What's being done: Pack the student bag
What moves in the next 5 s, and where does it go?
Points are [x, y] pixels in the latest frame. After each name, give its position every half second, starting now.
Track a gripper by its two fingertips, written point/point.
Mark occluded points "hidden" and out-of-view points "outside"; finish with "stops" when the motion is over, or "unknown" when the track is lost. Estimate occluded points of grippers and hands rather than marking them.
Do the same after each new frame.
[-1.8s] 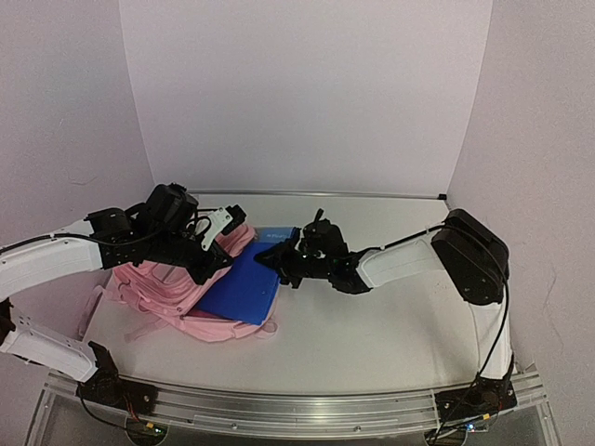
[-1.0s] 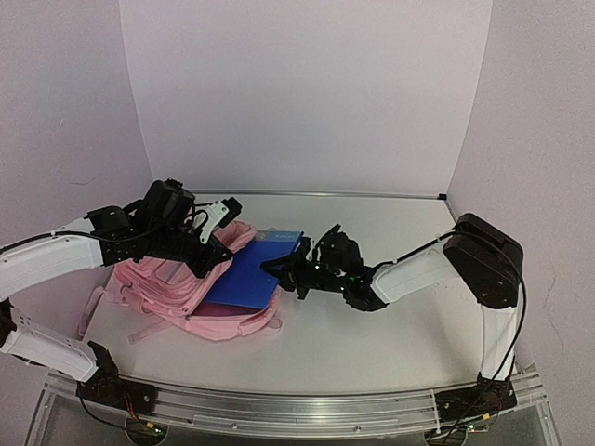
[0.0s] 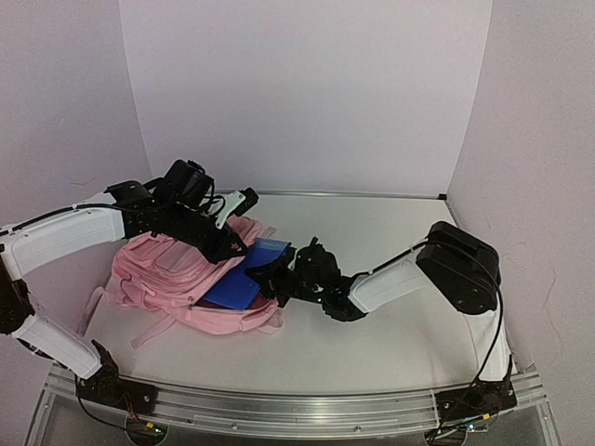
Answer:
pink backpack: [191, 279] [190, 280] [189, 279] [189, 278] [192, 277] [199, 282] [200, 283] [189, 285] [174, 295] [170, 300] [169, 303]
blue book: [233, 270] [227, 276] [218, 274] [214, 272] [226, 270] [237, 277] [237, 279] [223, 278] [196, 286] [189, 290] [187, 293]
robot's left gripper: [247, 251]/[248, 252] [249, 254]/[249, 254] [253, 261]/[253, 261] [253, 262]/[253, 262] [244, 242]/[245, 242] [247, 248]/[247, 248] [247, 252]/[248, 253] [247, 253]/[247, 254] [247, 267]/[247, 267] [246, 272]/[247, 272] [228, 261]/[229, 262]
robot's right gripper: [247, 273]/[248, 276] [239, 282]/[240, 285] [232, 279]/[234, 282] [233, 278]/[236, 280] [242, 277]/[256, 286] [265, 274]/[293, 285] [289, 257]/[309, 265] [274, 261]/[275, 261] [240, 278]/[240, 278] [225, 286]/[225, 286] [226, 300]/[247, 303]

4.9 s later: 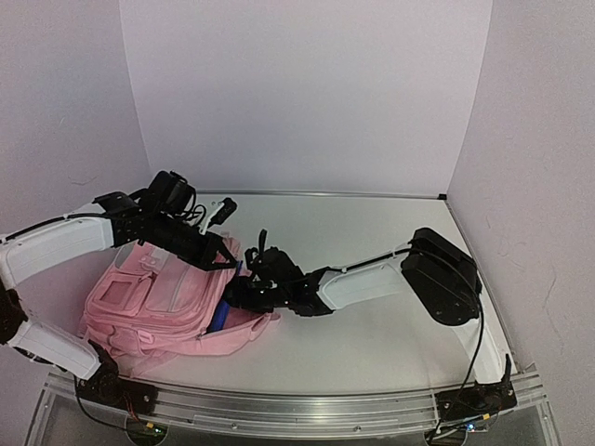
pink backpack: [168, 303] [170, 305] [173, 307] [183, 304] [206, 294] [225, 286] [243, 280] [261, 274] [265, 272] [264, 272] [254, 267]
robot's left gripper: [235, 264]/[235, 264] [232, 266]/[232, 266] [229, 256]/[246, 253] [174, 284]/[205, 271] [180, 284]/[210, 270] [227, 243]/[253, 231] [182, 287]/[203, 270] [186, 312]/[200, 298] [192, 311]/[201, 301] [196, 308]/[199, 304] [197, 305]/[198, 304]
robot's right gripper: [222, 296]/[237, 299] [259, 283]/[287, 288] [250, 284]/[278, 273] [250, 287]/[269, 282] [265, 288]/[266, 288] [334, 267]/[346, 271] [316, 282]/[338, 285] [270, 344]/[287, 343] [268, 340]/[284, 340] [275, 335]/[290, 336] [283, 334]/[284, 334]

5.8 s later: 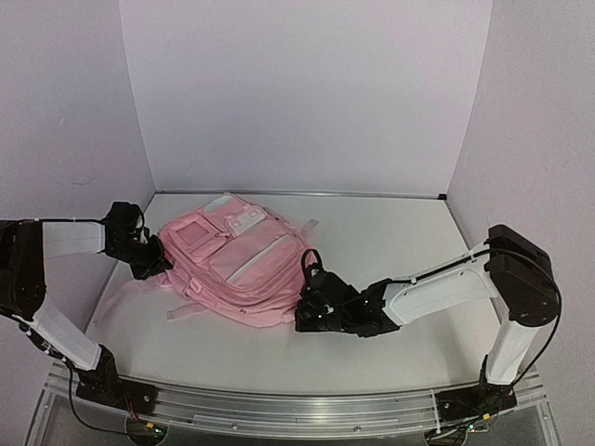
pink backpack: [237, 260] [236, 260] [236, 260] [236, 260] [238, 262] [241, 266] [236, 265] [234, 269] [242, 277] stops
robot's left gripper: [169, 266]/[169, 265] [178, 241]/[202, 236] [255, 282]/[270, 296] [269, 293]/[280, 304] [281, 304]/[282, 305] [268, 304]/[268, 305] [243, 297]/[243, 297] [230, 298]/[230, 298] [240, 278]/[260, 290] [290, 279]/[309, 291] [302, 280]/[309, 285]
robot's right gripper: [299, 314]/[300, 314] [291, 310]/[292, 310] [289, 310]/[290, 310] [290, 310]/[291, 310] [301, 306]/[302, 306] [312, 285]/[313, 285] [300, 285]/[301, 285] [309, 287]/[310, 288] [317, 291]/[318, 291] stops

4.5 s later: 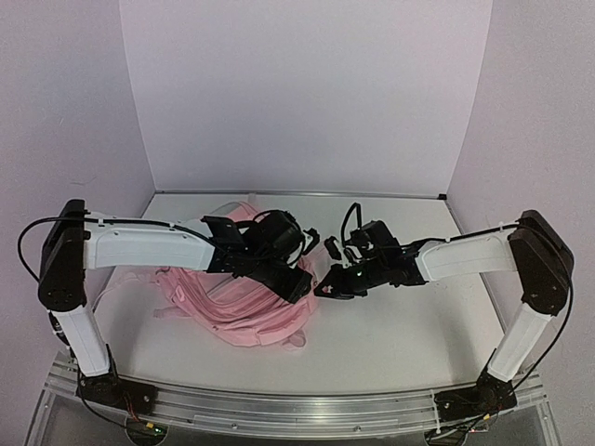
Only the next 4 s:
pink backpack: [241, 277] [241, 277] [241, 279] [237, 287] [232, 293] stops
robot's left gripper: [289, 278]/[308, 291] [302, 280]/[309, 285] [304, 285]/[305, 285] [288, 298]/[289, 298] [269, 316]/[269, 316] [267, 315]/[267, 316] [260, 268]/[285, 275] [156, 225]/[183, 215] [105, 217]/[138, 205]
robot's right gripper: [317, 291]/[318, 291] [318, 292]/[319, 292] [320, 292]/[321, 292] [318, 287]/[319, 287] [311, 282]/[312, 282] [310, 278]/[314, 277] [327, 249]/[356, 247] [409, 222]/[438, 232] [456, 204]/[486, 217]

